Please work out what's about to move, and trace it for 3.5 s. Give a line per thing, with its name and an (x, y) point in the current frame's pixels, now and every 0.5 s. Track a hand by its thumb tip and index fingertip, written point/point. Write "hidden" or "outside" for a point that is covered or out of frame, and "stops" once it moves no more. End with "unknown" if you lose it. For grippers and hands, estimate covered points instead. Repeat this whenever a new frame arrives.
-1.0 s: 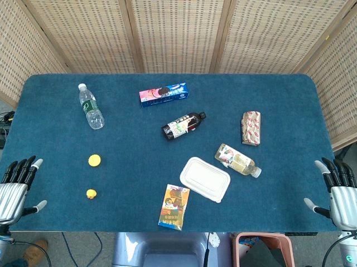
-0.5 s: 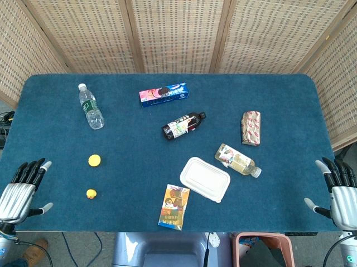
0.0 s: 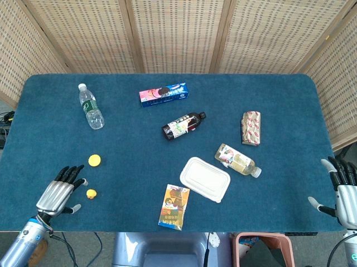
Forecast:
small yellow toy duck: (91, 194) (91, 194) (91, 194) (91, 191) (91, 175) (91, 157) (92, 159) (94, 160)
left robot hand: (80, 206)/(87, 184) (85, 203)/(90, 185) (87, 201)/(91, 187) (88, 196)/(90, 186) (89, 180)/(90, 170) (90, 162)/(90, 152) (91, 164)/(91, 155) (91, 165)/(90, 140)

